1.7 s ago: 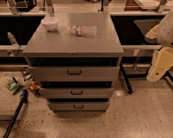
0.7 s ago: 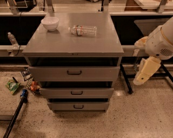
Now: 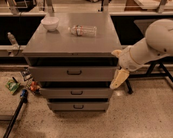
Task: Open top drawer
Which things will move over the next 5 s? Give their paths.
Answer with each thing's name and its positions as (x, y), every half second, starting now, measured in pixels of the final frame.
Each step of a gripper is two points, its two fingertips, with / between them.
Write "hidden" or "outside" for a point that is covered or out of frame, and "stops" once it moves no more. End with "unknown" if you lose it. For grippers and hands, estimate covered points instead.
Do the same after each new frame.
grey top drawer: (74, 70) (74, 70) (74, 70) (74, 70) (74, 70) (74, 70) (74, 70) (74, 70) (73, 72) (73, 74) (73, 74)
robot gripper: (112, 53)/(112, 87) (113, 55)/(111, 87) (112, 57)/(110, 87) (110, 60)/(108, 87) (106, 61)/(105, 87) (103, 62)/(103, 86) (101, 64)/(102, 84) (100, 66)/(100, 81) (100, 71)/(100, 80) (100, 73)/(100, 79) (100, 74)/(101, 79)

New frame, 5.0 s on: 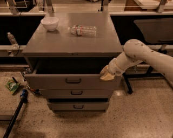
grey top drawer: (73, 74) (73, 74) (73, 75) (73, 75) (73, 77) stops
robot gripper: (100, 74)/(101, 79) (101, 71)/(103, 88) (101, 72)/(103, 89) (101, 75)/(102, 86) (101, 79)/(102, 86) (101, 81)/(102, 86) (102, 78)/(103, 81) (102, 70)/(103, 77) (101, 65)/(103, 72) (100, 68)/(101, 70) (97, 71)/(99, 73)

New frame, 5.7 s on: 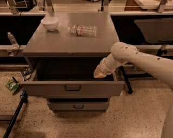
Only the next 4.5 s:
grey top drawer: (72, 77) (72, 78) (72, 80) (72, 81) (72, 83) (71, 85) stops
robot gripper: (94, 75)/(95, 77) (95, 79)/(96, 81) (96, 83)/(97, 84) (97, 87)/(99, 88) (98, 91)/(100, 93) (99, 95)/(101, 97) (99, 96)/(101, 97) (99, 86)/(101, 88) (99, 76)/(101, 78) (99, 70)/(101, 72)

